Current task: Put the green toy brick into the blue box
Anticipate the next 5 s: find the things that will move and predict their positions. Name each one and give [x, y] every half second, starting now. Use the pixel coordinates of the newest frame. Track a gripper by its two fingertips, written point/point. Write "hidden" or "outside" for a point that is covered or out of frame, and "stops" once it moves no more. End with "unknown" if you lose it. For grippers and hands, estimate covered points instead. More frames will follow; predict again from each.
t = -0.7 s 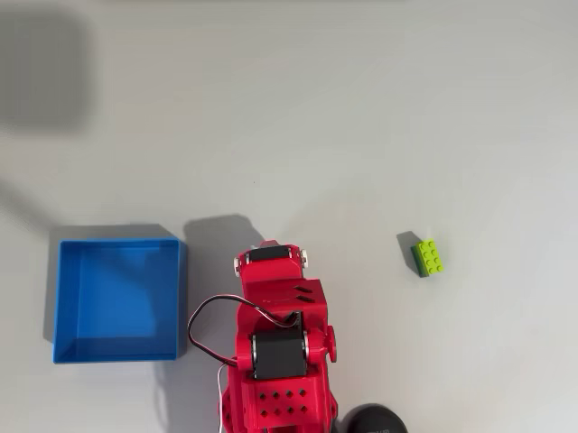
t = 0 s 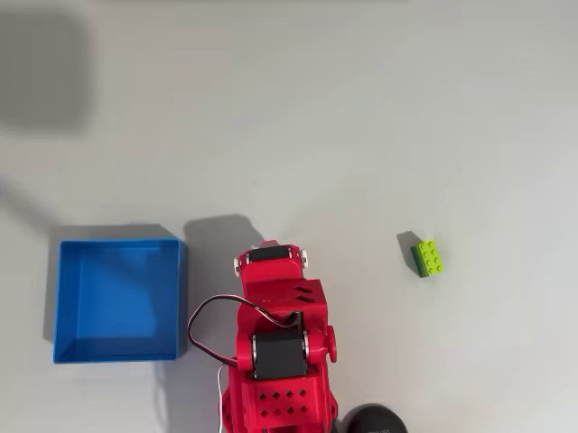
red robot gripper: [269, 242]/[270, 247] [271, 229]/[272, 235] [288, 223]/[289, 230] [330, 225]/[328, 233] [404, 227]/[395, 241] [451, 235]/[425, 258] [454, 242]/[424, 267] [440, 248]/[418, 267] [434, 238]/[417, 255] [431, 218]/[415, 236] [428, 198]/[413, 216]

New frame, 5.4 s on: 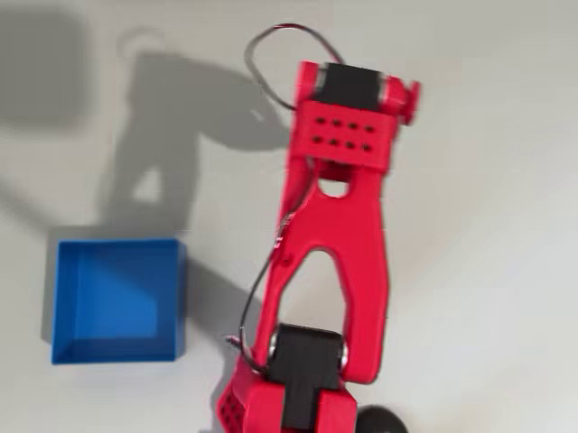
green toy brick: hidden hidden [110, 235] [107, 259] [106, 282] [111, 293] hidden [111, 293] stops
red robot gripper: [332, 150]/[329, 172] [192, 160]/[201, 181] [98, 227]/[116, 243] [94, 254]/[114, 268] [90, 275]/[113, 289] [93, 252]/[121, 272] [137, 211]/[157, 233] [228, 192]/[233, 210] [264, 227]/[265, 235] [271, 239]/[271, 245] [273, 242]/[274, 248]

